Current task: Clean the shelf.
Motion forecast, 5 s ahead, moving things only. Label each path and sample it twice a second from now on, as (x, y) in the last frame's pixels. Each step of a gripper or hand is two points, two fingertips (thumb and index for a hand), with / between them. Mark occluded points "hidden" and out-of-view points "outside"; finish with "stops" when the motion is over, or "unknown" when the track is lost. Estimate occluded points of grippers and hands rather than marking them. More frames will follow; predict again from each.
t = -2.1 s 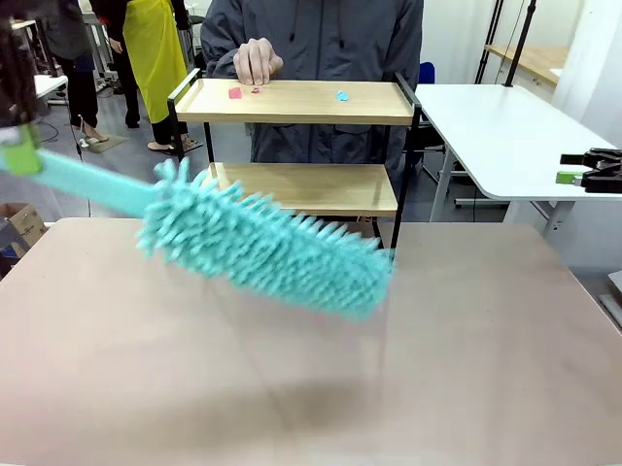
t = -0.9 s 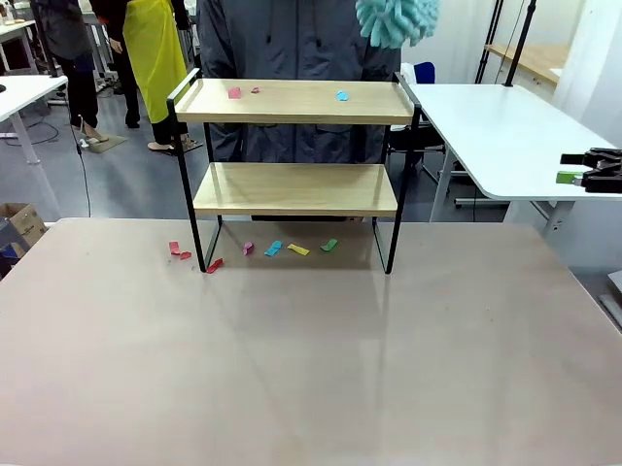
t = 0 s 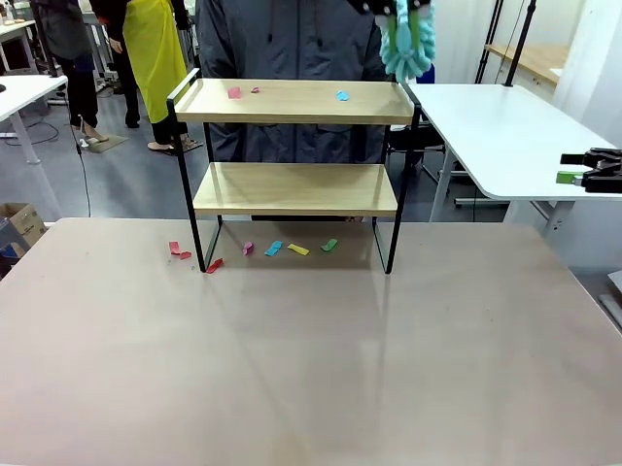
teal microfiber duster: (407, 38) (400, 45) (403, 81) (385, 87) (324, 86) (246, 81) (188, 66) (169, 28) hidden (330, 10) (251, 93)
pink-red square paper scrap: (234, 93) (234, 93) (234, 93) (234, 93) (234, 93) hidden hidden (226, 185) (226, 185) (226, 185) hidden
tiny magenta paper scrap: (256, 90) (256, 90) (256, 90) (256, 90) (256, 90) hidden (167, 207) (184, 242) (189, 250) stops
light blue paper scrap: (342, 95) (342, 95) (342, 95) (342, 95) hidden hidden hidden (191, 92) (191, 92) (191, 92) hidden
robot's left gripper: (410, 43)/(397, 45) (421, 66)/(409, 68) (426, 105)/(415, 107) (416, 121)/(406, 123) (334, 99)/(324, 99) (252, 105)/(242, 105) (156, 96)/(146, 94) (150, 41)/(139, 38) outside outside (67, 38)/(66, 43)

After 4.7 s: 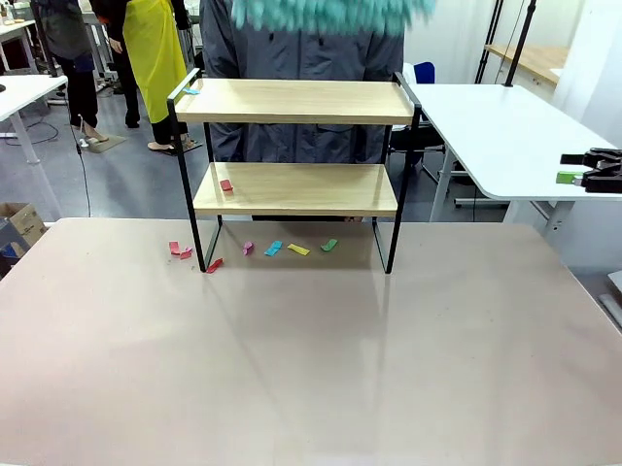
teal microfiber duster: (330, 10) (197, 149) (177, 234) (175, 255) (178, 259) (178, 259) (178, 259) (178, 259) (178, 259) (188, 257) (254, 254)
hand on the right: outside outside outside outside outside outside outside (315, 212)/(320, 233) (315, 212)/(320, 233) (315, 212)/(320, 233) (315, 196)/(320, 216)
robot's left gripper: outside (49, 84)/(49, 85) (59, 177)/(59, 173) (83, 206)/(83, 202) (81, 207)/(81, 203) (81, 207)/(81, 203) (81, 207)/(81, 203) (81, 207)/(81, 203) (81, 207)/(81, 202) (81, 207)/(81, 203) (183, 222)/(179, 219)

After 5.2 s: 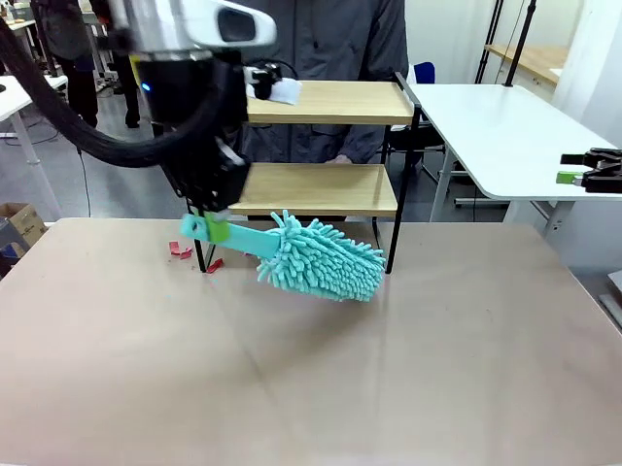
teal microfiber duster: (285, 255) (325, 255) (342, 253) (357, 253) (360, 260) (363, 268) (366, 274) (367, 278) (360, 279) (333, 280) (278, 280)
robot's left gripper: (221, 239)/(214, 236) (295, 259)/(286, 257) (341, 260)/(332, 260) (348, 268)/(340, 268) (359, 278)/(351, 277) (375, 295)/(367, 295) (382, 304)/(375, 304) (384, 308)/(376, 308) (379, 312)/(372, 312) (343, 317)/(336, 317) (284, 318)/(277, 318)

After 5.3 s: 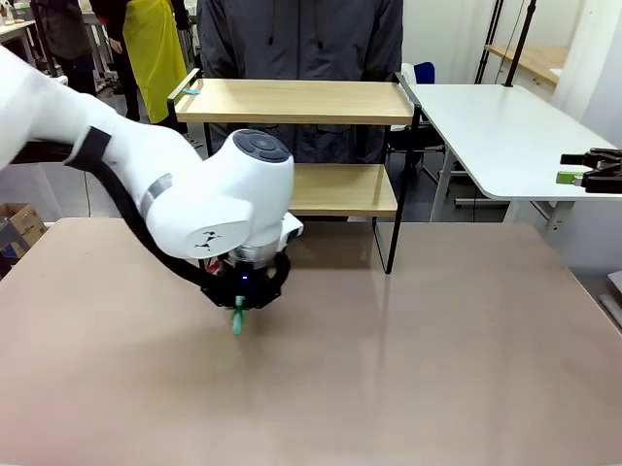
teal microfiber duster: (245, 280) (239, 273) (233, 267) (227, 261) (229, 271) (231, 281) (178, 263) (142, 216) (142, 216) (142, 216) (160, 204)
red paper strip: (215, 265) hidden hidden hidden hidden (201, 267) hidden (201, 267) stops
robot's left gripper: (246, 317)/(239, 316) (196, 314)/(189, 313) (209, 309)/(201, 308) (217, 288)/(210, 287) (212, 295)/(206, 293) (176, 306)/(171, 303) (91, 274)/(88, 269) (25, 198)/(23, 191) stops

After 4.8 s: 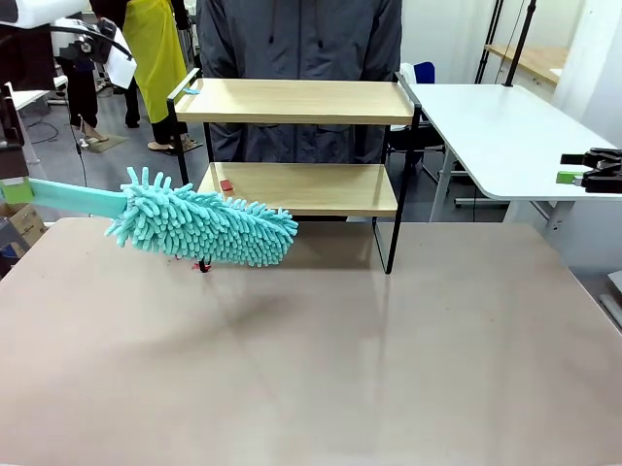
teal microfiber duster: (142, 216) (187, 186) (292, 226) (318, 246) stops
robot's left gripper: (24, 198)/(23, 191) (62, 181)/(61, 174) (168, 228)/(168, 222) (195, 244)/(196, 238) stops
robot's right gripper: (562, 161)/(558, 177) (562, 132)/(569, 149) (567, 100)/(598, 116) (534, 138)/(567, 154) (519, 161)/(550, 179) (476, 228)/(492, 254) (457, 235)/(474, 261) (427, 240)/(442, 265) (404, 250)/(410, 262) stops

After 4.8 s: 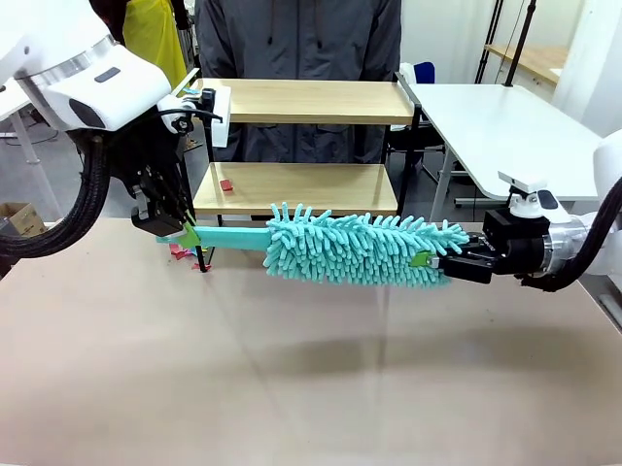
teal microfiber duster: (314, 245) (314, 247) (314, 249) (314, 250) (322, 233) (361, 148) (411, 79) (500, 74) (552, 92) (547, 142) (546, 153)
robot's left gripper: (194, 243)/(195, 237) (193, 244)/(194, 237) (191, 249)/(194, 228) (163, 209)/(167, 178) (52, 201)/(66, 160) (35, 209)/(51, 167) stops
robot's right gripper: (404, 252)/(407, 259) (404, 256)/(407, 261) (405, 257)/(408, 262) (405, 258)/(408, 263) (405, 258)/(408, 263) (414, 235)/(417, 241) (530, 64)/(530, 67) outside/(620, 54) outside/(615, 121) (593, 167)/(585, 167) (592, 167)/(585, 167)

